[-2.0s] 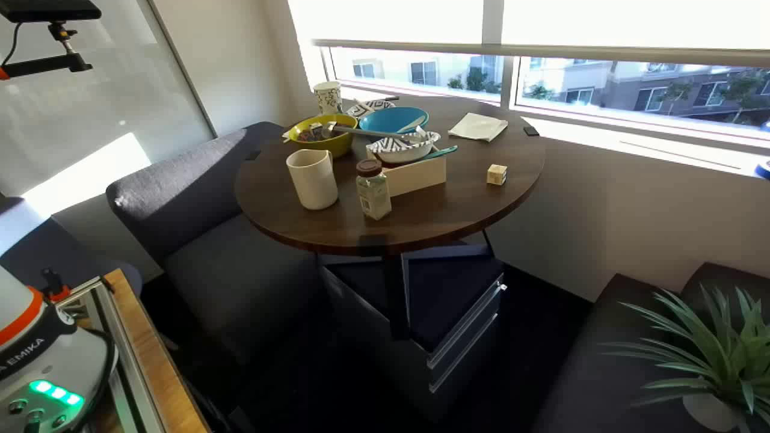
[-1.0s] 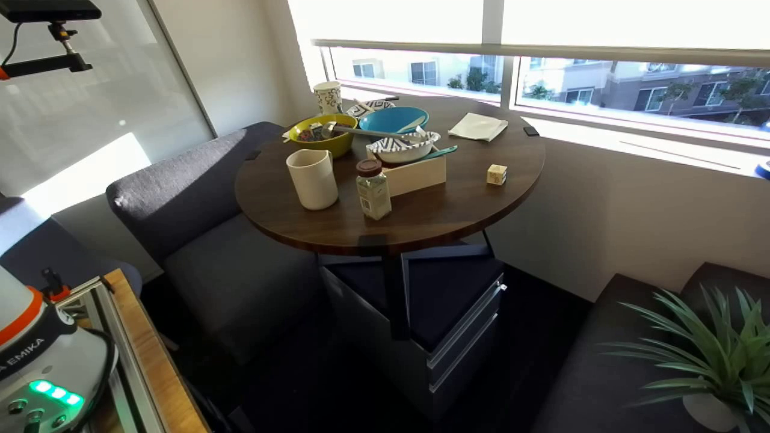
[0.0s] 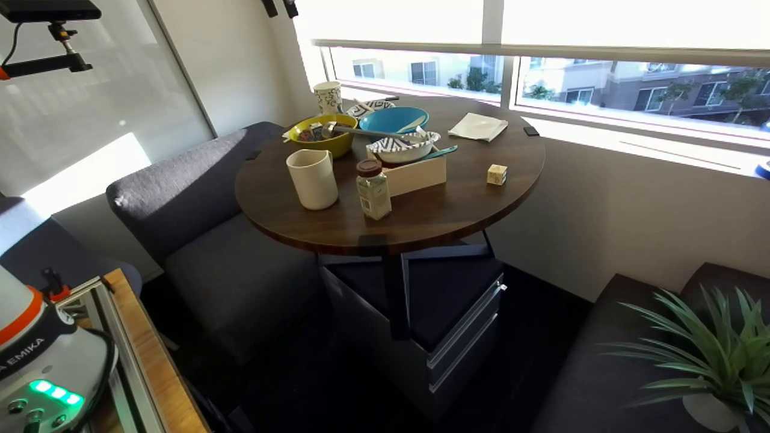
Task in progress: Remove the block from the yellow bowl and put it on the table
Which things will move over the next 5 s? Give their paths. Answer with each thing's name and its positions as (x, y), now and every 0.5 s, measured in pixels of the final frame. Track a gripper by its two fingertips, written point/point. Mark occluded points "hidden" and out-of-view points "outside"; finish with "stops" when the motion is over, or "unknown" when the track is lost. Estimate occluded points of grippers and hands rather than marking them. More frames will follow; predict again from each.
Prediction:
gripper: (296, 17)/(276, 16) (295, 70)/(280, 65) (301, 92)/(285, 86) (302, 91)/(287, 85) (313, 111)/(298, 104) (316, 124)/(307, 118) (317, 126)/(311, 122) (317, 128)/(312, 124) (317, 128)/(310, 123) (317, 130)/(310, 124) (317, 132)/(313, 129)

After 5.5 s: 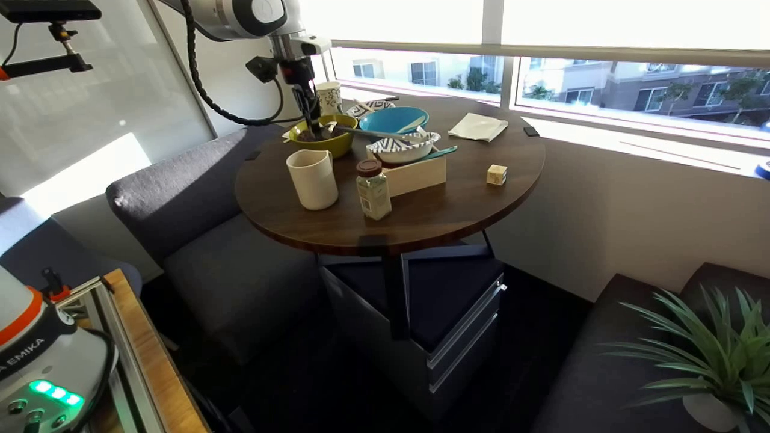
small gray block: (318, 132) (315, 121) (294, 107) (291, 113) (294, 109) (303, 108) (315, 94) (330, 83) (340, 113) (343, 128) (346, 142)
gripper: (317, 132)/(313, 129) (315, 119)/(311, 116) (292, 106)/(288, 103) (292, 113)/(289, 108) (296, 110)/(293, 105) (303, 108)/(300, 103) (315, 93)/(311, 91) (328, 80)/(328, 78) (336, 114)/(341, 110) (334, 136)/(340, 130) (334, 143)/(339, 138)

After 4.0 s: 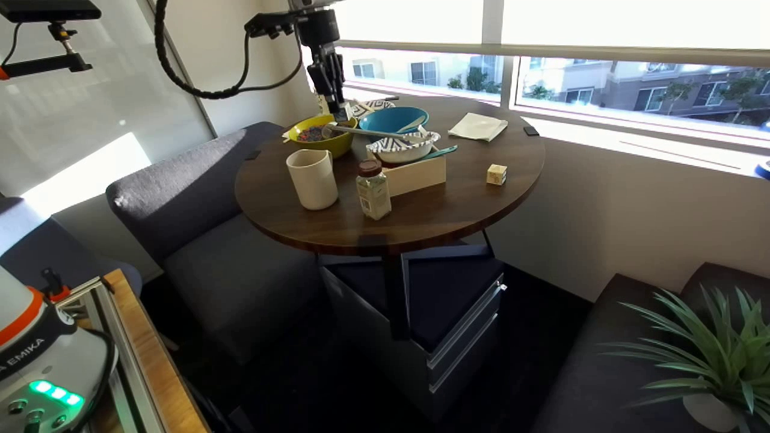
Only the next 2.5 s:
small gray block: (340, 113) (343, 128) (346, 142) (350, 156) (351, 164) (353, 168)
gripper: (336, 114)/(341, 110) (334, 136)/(340, 130) (334, 143)/(339, 138) (346, 158)/(348, 152) (349, 166)/(348, 161) (349, 162)/(345, 151)

